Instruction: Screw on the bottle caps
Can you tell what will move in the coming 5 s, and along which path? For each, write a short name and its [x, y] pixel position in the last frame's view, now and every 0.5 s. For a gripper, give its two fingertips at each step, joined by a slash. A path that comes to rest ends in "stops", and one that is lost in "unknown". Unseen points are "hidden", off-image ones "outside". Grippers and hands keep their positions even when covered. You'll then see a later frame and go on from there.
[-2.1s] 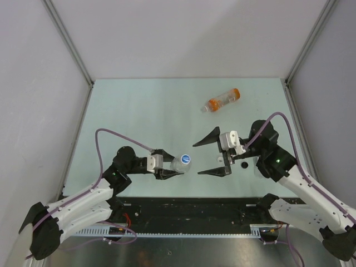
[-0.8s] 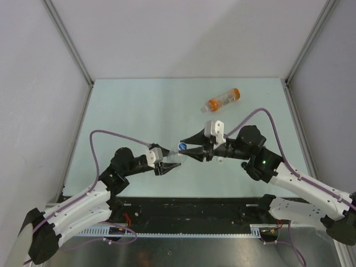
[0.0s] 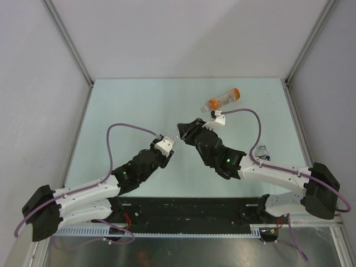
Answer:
clear bottle with blue-and-white cap: [170, 142] [170, 141] [175, 137] [182, 166] [182, 169] [179, 161] [172, 137] [150, 136] [146, 136] stops
robot's left gripper: [165, 145]/[172, 150] [166, 142]/[173, 147] [173, 139]/[178, 146] [183, 164]/[183, 174] [184, 167]/[184, 177] [182, 161]/[183, 170] [169, 148]/[175, 153] [145, 141]/[152, 141] [138, 147]/[152, 146] [138, 144]/[156, 143] [148, 137]/[163, 141]
robot's right gripper: [180, 125]/[185, 126] [176, 121]/[184, 122] [184, 132]/[195, 115] [198, 174]/[194, 149] [192, 178]/[187, 163] [179, 160]/[179, 151] [183, 131]/[195, 126] [237, 125]/[256, 132] [245, 134]/[263, 142] [241, 136]/[259, 143] [241, 156]/[252, 161]

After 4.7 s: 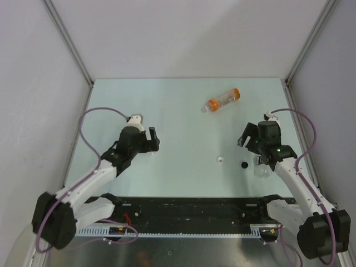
black bottle cap: [244, 165] [244, 165] [244, 165] [242, 161] [224, 150] [196, 142] [186, 143] [185, 143] [185, 145] [184, 143] [184, 140]
robot's left gripper: [141, 141]/[158, 141] [149, 136]/[163, 141] [149, 136]/[164, 141] [151, 137]/[165, 143] [161, 136]/[172, 145] [182, 139]/[183, 147] [186, 142]/[185, 147] [186, 143]/[186, 146] [188, 146]/[187, 148] [188, 146]/[188, 148] [187, 141]/[188, 143]
robot's right gripper: [240, 140]/[255, 147] [244, 161]/[252, 165] [246, 165]/[251, 167] [247, 164]/[247, 165] [227, 141]/[227, 141] [195, 137]/[195, 137] [186, 139]/[186, 139] [185, 139]/[185, 139] [183, 142]/[183, 142] [184, 143]/[185, 139] [199, 132]/[210, 122]

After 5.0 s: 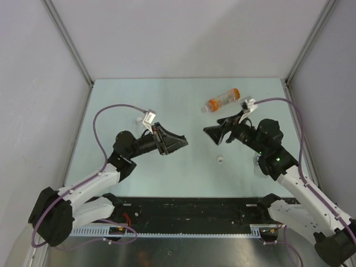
black bottle cap: [184, 140] [166, 133] [162, 134] [163, 135] [164, 134] [167, 131] [179, 122] [180, 130] [180, 137] [180, 141] [180, 145]
clear Pepsi bottle: [263, 164] [263, 164] [264, 164] hidden hidden [250, 139] [207, 139] [205, 144] [203, 149] [200, 149] [197, 149]
robot's left gripper: [186, 139]/[187, 141] [163, 134]/[168, 135] [161, 135]/[165, 135] [162, 135]/[166, 136] [162, 136]/[167, 136] [163, 131]/[168, 132] [185, 116]/[188, 122] [188, 114]/[189, 121] [182, 134]/[182, 141] [176, 140]/[177, 147] [178, 143]/[178, 149]
robot's right gripper: [205, 127]/[218, 120] [253, 148]/[272, 156] [260, 161]/[277, 170] [251, 160]/[265, 168] [253, 158]/[265, 164] [245, 138]/[257, 141] [207, 155]/[214, 142] [208, 147]/[216, 135] [207, 157]/[213, 144] [205, 156]/[210, 143] [201, 156]/[206, 142]

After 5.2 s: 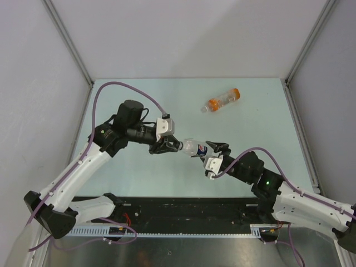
black bottle cap: [180, 146] [177, 147] [176, 148] [175, 149] [172, 150] [170, 151] hidden hidden [66, 171] stops
clear Pepsi bottle: [197, 149] [195, 151] [194, 153] [194, 153] [192, 154] [191, 154] [192, 149] [215, 127] [237, 128] [242, 138] [242, 140]
robot's left gripper: [178, 144]/[178, 150] [176, 144]/[176, 150] [176, 146]/[175, 153] [175, 147]/[175, 153] [175, 146]/[174, 154] [177, 143]/[175, 159] [178, 136]/[176, 161] [170, 102]/[181, 125] [139, 105]/[159, 107] [141, 129]/[159, 127] [144, 132]/[162, 131]
robot's right gripper: [201, 156]/[205, 142] [200, 158]/[204, 145] [198, 161]/[202, 147] [198, 162]/[202, 147] [198, 162]/[202, 147] [197, 164]/[200, 149] [197, 162]/[201, 147] [214, 135]/[227, 126] [233, 137]/[246, 137] [236, 144]/[248, 147] [234, 138]/[251, 142]

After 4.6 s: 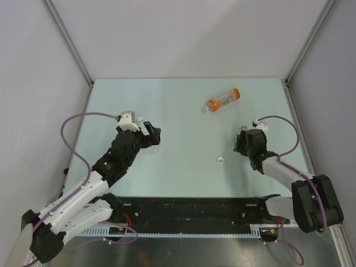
orange-labelled bottle: [222, 100] [222, 100] [222, 100] [222, 100] [212, 111] [198, 127] [185, 143] [186, 157] [184, 155] [181, 138] [159, 122]
robot's left gripper: [141, 131]/[159, 129] [144, 131]/[162, 130] [143, 130]/[161, 129] [143, 130]/[161, 128] [141, 129]/[160, 128] [147, 127]/[163, 129] [171, 145]/[181, 153] [184, 152]/[190, 162] [189, 158]/[190, 161] [183, 146]/[185, 149] [159, 125]/[163, 129]
robot's right gripper: [237, 145]/[248, 148] [235, 131]/[251, 136] [223, 94]/[236, 103] [217, 91]/[229, 101] [212, 100]/[220, 103] [193, 113]/[194, 101] [197, 141]/[191, 131] [193, 153]/[184, 145] [196, 155]/[183, 143] [206, 127]/[206, 103] [231, 87]/[255, 79]

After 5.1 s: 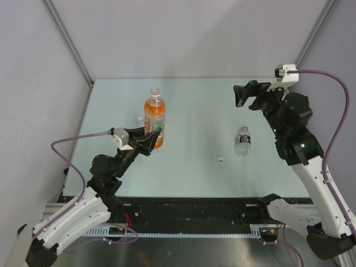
orange-labelled bottle: [155, 119] [142, 128] [158, 145] [165, 151] [175, 145] [190, 133] [197, 130] stops
robot's left gripper: [156, 124]/[161, 127] [145, 129]/[150, 133] [163, 148]/[166, 153] [166, 151]/[169, 157] [156, 141]/[168, 158] [141, 131]/[158, 134] [133, 137]/[149, 136] [139, 140]/[155, 140] [142, 142]/[159, 142] [146, 143]/[163, 144] [146, 143]/[162, 144]
robot's right gripper: [235, 86]/[258, 84] [223, 137]/[241, 139] [180, 141]/[190, 124] [165, 143]/[168, 129] [170, 127]/[173, 121] [190, 111]/[194, 108] [192, 117]/[198, 112] [189, 118]/[204, 107] [217, 117]/[234, 116] [222, 152]/[232, 152] [222, 158]/[226, 158]

